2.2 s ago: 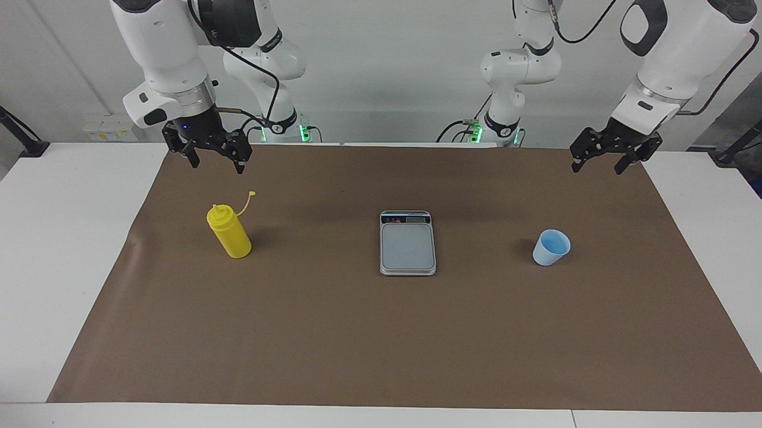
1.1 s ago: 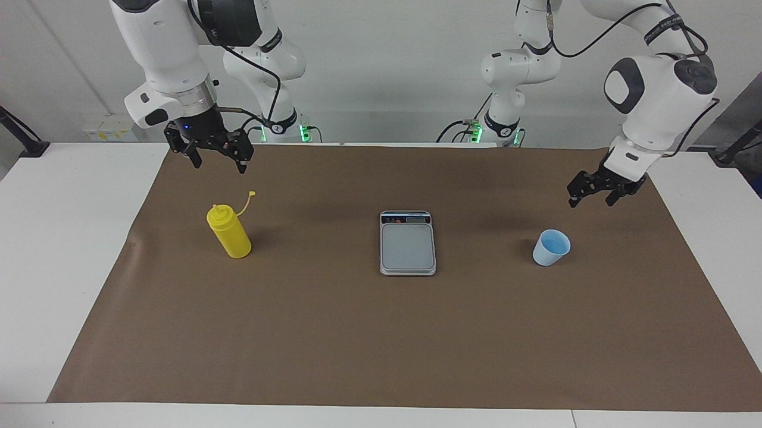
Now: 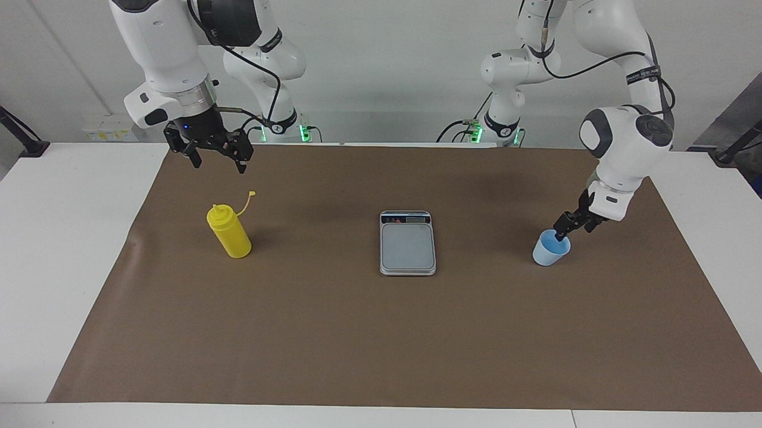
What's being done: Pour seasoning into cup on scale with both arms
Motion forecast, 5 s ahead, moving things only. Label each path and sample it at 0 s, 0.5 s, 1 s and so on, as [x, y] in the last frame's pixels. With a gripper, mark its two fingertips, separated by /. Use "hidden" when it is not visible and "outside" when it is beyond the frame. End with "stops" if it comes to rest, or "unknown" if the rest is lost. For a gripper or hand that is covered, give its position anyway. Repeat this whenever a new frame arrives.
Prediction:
light blue cup: [551, 247] [551, 247] [557, 251] [463, 235] [433, 233] [409, 237] stops
robot's left gripper: [553, 244]/[579, 235] [560, 247]/[564, 246] [560, 245]/[561, 244] [465, 234]/[466, 234] [426, 237]/[427, 237] [419, 237]/[420, 237] [417, 238]/[422, 238] [445, 235]/[476, 230] [512, 211]/[549, 210] [559, 184]/[598, 184] [572, 165]/[612, 166]
robot's right gripper: [199, 165]/[241, 170] [199, 165]/[241, 170] [188, 164]/[229, 171] [183, 164]/[221, 174] [186, 178]/[210, 196] [175, 210]/[192, 234] [180, 225]/[190, 251] [198, 228]/[207, 253] [213, 223]/[221, 249] [221, 218]/[229, 242] [228, 221]/[232, 236]

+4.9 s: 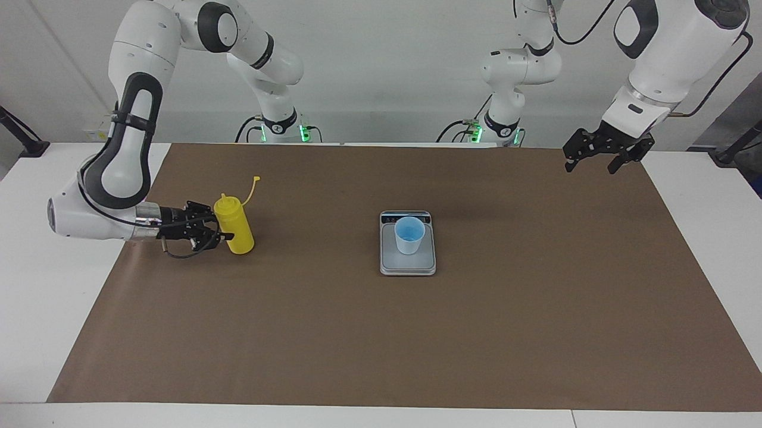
yellow squeeze bottle: [235, 225] [235, 226] [233, 227] [235, 222] [230, 213] [226, 213] [240, 222] [281, 239] [324, 253] [352, 262] [387, 272]
robot's right gripper: [227, 221]/[232, 236] [227, 219]/[234, 239] [232, 216]/[240, 241] [237, 215]/[243, 232] [234, 208]/[237, 223] [233, 209]/[231, 225] [246, 218]/[242, 234] [282, 239]/[274, 252] [340, 259]/[335, 265] [371, 279]/[375, 280] [394, 280]/[403, 278]

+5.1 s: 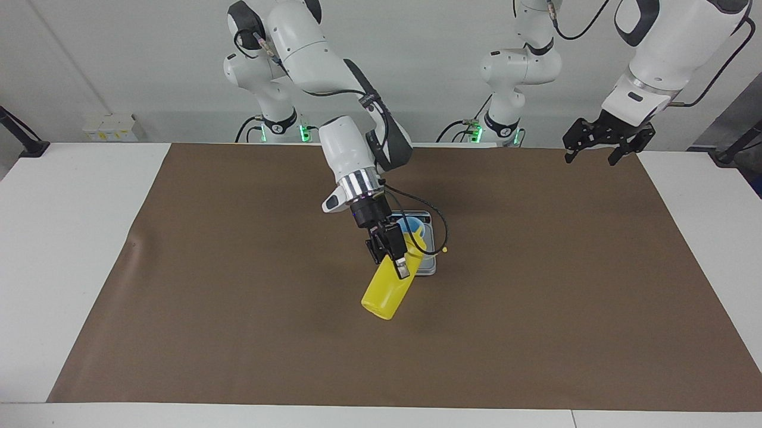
yellow squeeze bottle: [394, 275] [405, 279] [403, 283] [404, 283] [404, 283] [398, 282] [395, 275] [393, 263] [385, 253] [375, 245] [362, 245]
robot's right gripper: [397, 282]/[407, 280] [403, 285]/[416, 282] [398, 289]/[415, 285] [401, 288]/[418, 283] [400, 288]/[416, 284] [394, 290]/[410, 286] [392, 285]/[405, 282] [395, 266]/[401, 263] [388, 253]/[389, 251] [375, 251]/[374, 249] [362, 252]/[361, 251]

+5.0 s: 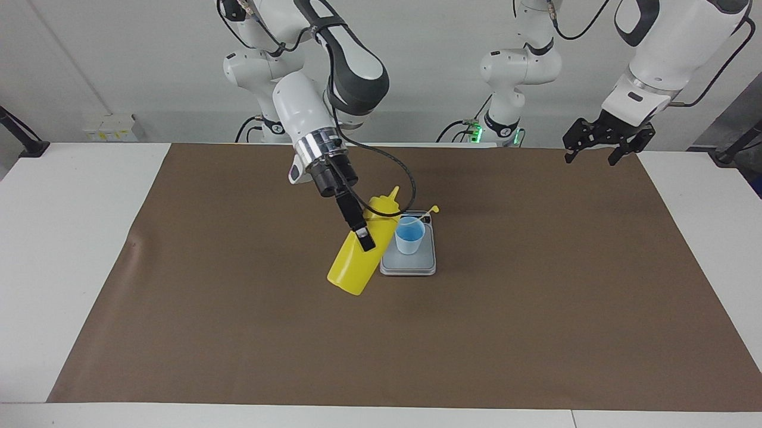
yellow squeeze bottle: [363, 245] [345, 250] [318, 245] [284, 232] [257, 221] [243, 214] [231, 221] [232, 234] [233, 241] [229, 243] [226, 243]
robot's right gripper: [363, 252]/[362, 251] [343, 255]/[345, 254] [329, 251]/[336, 250] [283, 240]/[295, 240] [258, 218]/[267, 226] [245, 209]/[244, 223] [238, 218]/[232, 234] [244, 231]/[238, 248] [240, 239]/[235, 255] [236, 235]/[226, 259] [218, 222]/[207, 253]

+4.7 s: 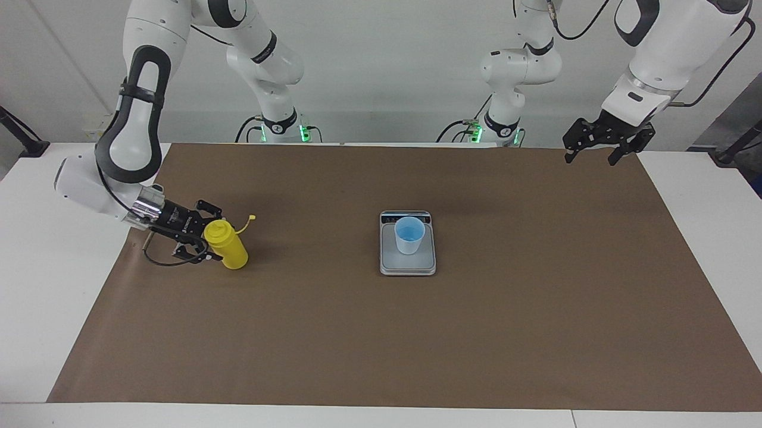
robot's right gripper: [232, 230]/[221, 258] [208, 219]/[197, 249] [184, 205]/[178, 234] [188, 190]/[189, 217] [209, 188]/[219, 213] [214, 194]/[240, 210] [208, 190]/[244, 199] [213, 166]/[255, 173] [210, 158]/[252, 166] [215, 162]/[256, 167] [213, 165]/[255, 167]

